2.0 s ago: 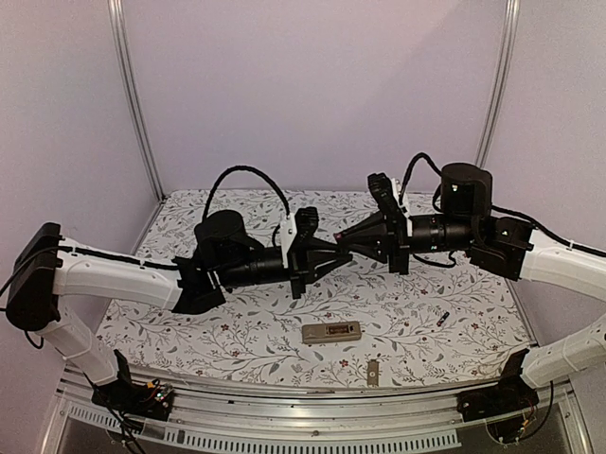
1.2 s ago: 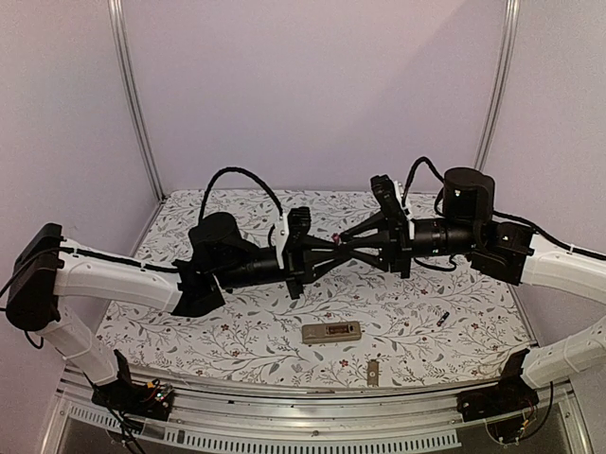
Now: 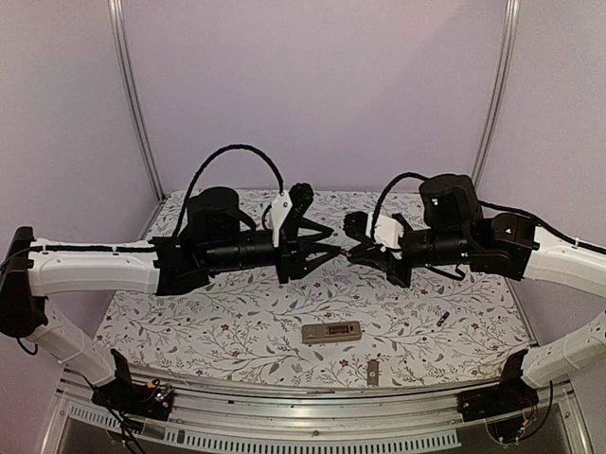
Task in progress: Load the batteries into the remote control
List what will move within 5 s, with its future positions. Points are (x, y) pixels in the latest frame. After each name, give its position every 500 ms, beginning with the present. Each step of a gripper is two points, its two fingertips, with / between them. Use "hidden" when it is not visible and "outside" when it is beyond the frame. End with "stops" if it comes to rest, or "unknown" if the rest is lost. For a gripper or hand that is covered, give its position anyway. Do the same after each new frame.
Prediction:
purple battery: (347, 253) (346, 253) (341, 255) (334, 256) (331, 243) (331, 245) (332, 246) (332, 246) (339, 258) (352, 286) (348, 322)
robot's left gripper: (331, 233)/(339, 250) (343, 253)/(346, 263) (343, 254)/(343, 255) (330, 255)/(330, 257) (322, 240)/(322, 242) (324, 244)/(324, 245) (324, 244)/(325, 246) (324, 244)/(325, 246) (325, 240)/(328, 254) (307, 271)/(316, 313) (300, 308)/(302, 346)
robot's right gripper: (349, 259)/(349, 256) (348, 257)/(348, 254) (346, 259)/(347, 256) (347, 263)/(354, 230) (356, 254)/(355, 228) (343, 260)/(341, 243) (342, 252)/(341, 246) (342, 254)/(341, 246) (341, 253)/(341, 251) (361, 282)/(362, 280) (358, 324)/(358, 322)

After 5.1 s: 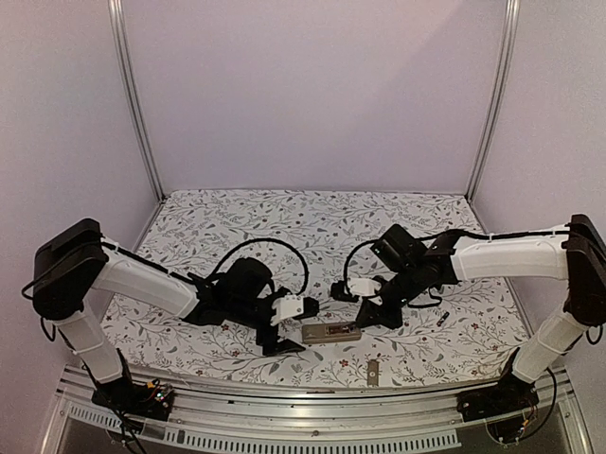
purple battery: (347, 326) (347, 328) (341, 329) (339, 331) (337, 332) (333, 332) (333, 328) (334, 327) (332, 332) stops
robot's left gripper: (301, 312)/(303, 349) (306, 317)/(308, 345) (306, 318)/(307, 346) (295, 316)/(295, 349) (298, 320)/(297, 349) (304, 319)/(304, 346) (313, 320)/(311, 346) (319, 319)/(317, 339) (324, 318)/(322, 341) (310, 300)/(307, 333) (319, 315)/(315, 338)
robot's right gripper: (358, 324)/(358, 322) (356, 328)/(356, 326) (351, 326)/(351, 324) (349, 330)/(349, 328) (346, 332)/(346, 330) (342, 333)/(342, 331) (340, 334)/(341, 332) (344, 333)/(345, 332) (341, 335)/(342, 334) (337, 347)/(338, 346) (336, 339)/(338, 339)

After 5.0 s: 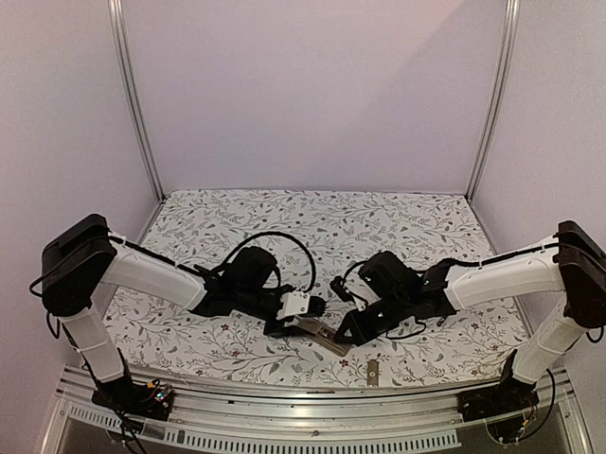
robot's left gripper: (317, 313)/(313, 336) (325, 321)/(322, 341) (321, 320)/(318, 342) (322, 323)/(319, 345) (321, 325)/(318, 346) (321, 326)/(318, 346) (321, 329)/(317, 351) (334, 336)/(331, 352) (333, 337)/(331, 349) (332, 330)/(332, 341) (330, 332)/(329, 344)

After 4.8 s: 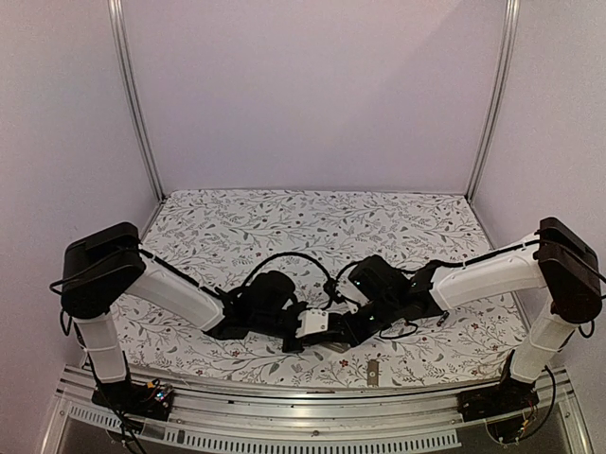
robot's left gripper: (331, 330)/(331, 340) (330, 328)/(328, 343) (322, 317)/(321, 330) (320, 322)/(318, 334) (324, 333)/(321, 344) (328, 335)/(326, 342) (330, 338)/(330, 338) (330, 337)/(328, 343) (329, 336)/(327, 344) (330, 337)/(330, 337) (329, 338)/(329, 338)

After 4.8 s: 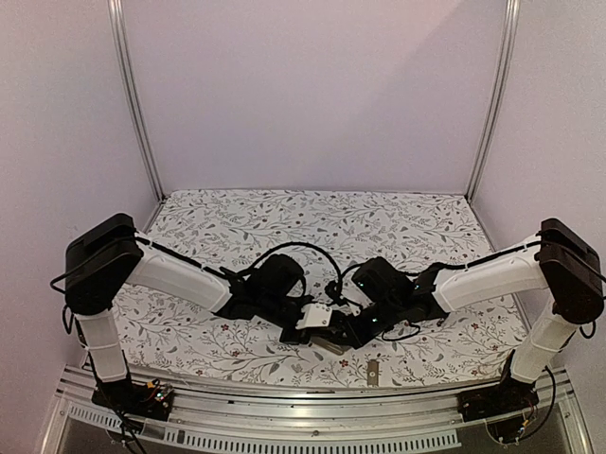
robot's left gripper: (330, 337)/(330, 337) (327, 340)/(327, 340) (327, 335)/(326, 338) (305, 318)/(300, 343) (302, 323)/(298, 348) (304, 324)/(300, 347) (306, 326)/(303, 347) stops
robot's right gripper: (334, 340)/(336, 339) (334, 335)/(340, 332) (333, 327)/(339, 323) (334, 327)/(339, 322) (329, 332)/(332, 329) (328, 334)/(330, 332) (328, 341)/(330, 339) (323, 319)/(331, 311) (340, 340)/(347, 312) (337, 348)/(341, 318) (334, 353)/(336, 328)

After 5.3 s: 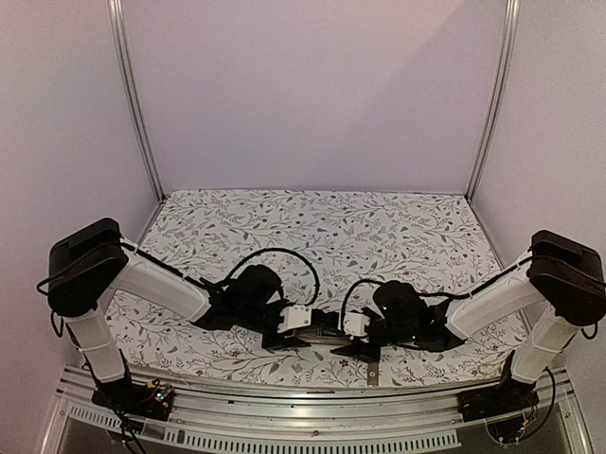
black battery: hidden hidden hidden (442, 319) (442, 319) (442, 319) (442, 319) (441, 319) (437, 318) (391, 278) (360, 272)
robot's left gripper: (308, 325)/(307, 345) (307, 324)/(306, 344) (305, 323)/(304, 343) (306, 324)/(305, 345) (307, 319)/(306, 346) (306, 299)/(309, 327) (303, 292)/(307, 320) (303, 292)/(307, 319) (304, 289)/(308, 317) (308, 282)/(312, 309) (310, 281)/(312, 311)
robot's right gripper: (332, 352)/(335, 330) (329, 349)/(331, 331) (328, 348)/(330, 328) (346, 286)/(362, 267) (424, 275)/(444, 280) (442, 303)/(461, 311) (438, 307)/(450, 311) (443, 316)/(456, 321) (441, 314)/(443, 315) (380, 266)/(380, 265) (359, 269)/(359, 266)

